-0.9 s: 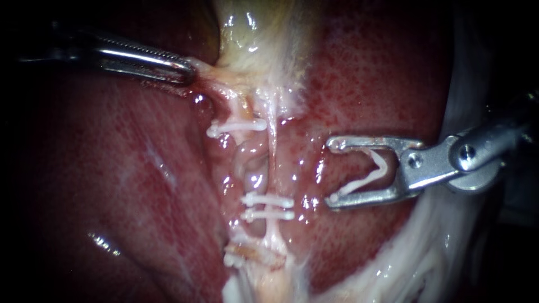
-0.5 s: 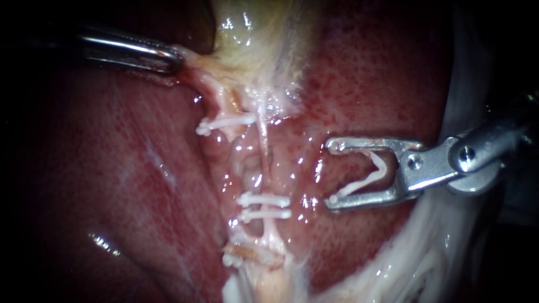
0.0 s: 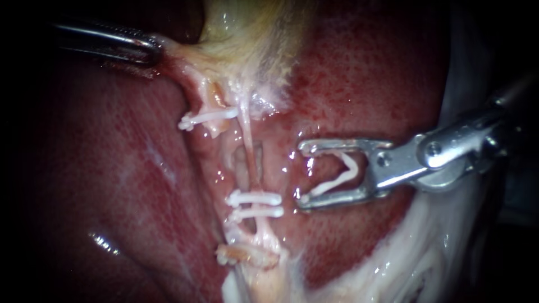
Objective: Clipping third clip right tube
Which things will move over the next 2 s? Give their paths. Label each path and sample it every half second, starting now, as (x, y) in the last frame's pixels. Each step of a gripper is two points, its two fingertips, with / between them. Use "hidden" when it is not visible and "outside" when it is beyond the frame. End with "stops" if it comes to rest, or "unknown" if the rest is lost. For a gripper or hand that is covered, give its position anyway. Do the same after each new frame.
white surgical clip: (331, 174) (281, 172) (254, 162) (259, 151) (257, 144)
right gripper: (299, 146)/(298, 203) (248, 148)/(247, 196) (218, 142)/(219, 183) (221, 139)/(222, 166) (220, 138)/(221, 152)

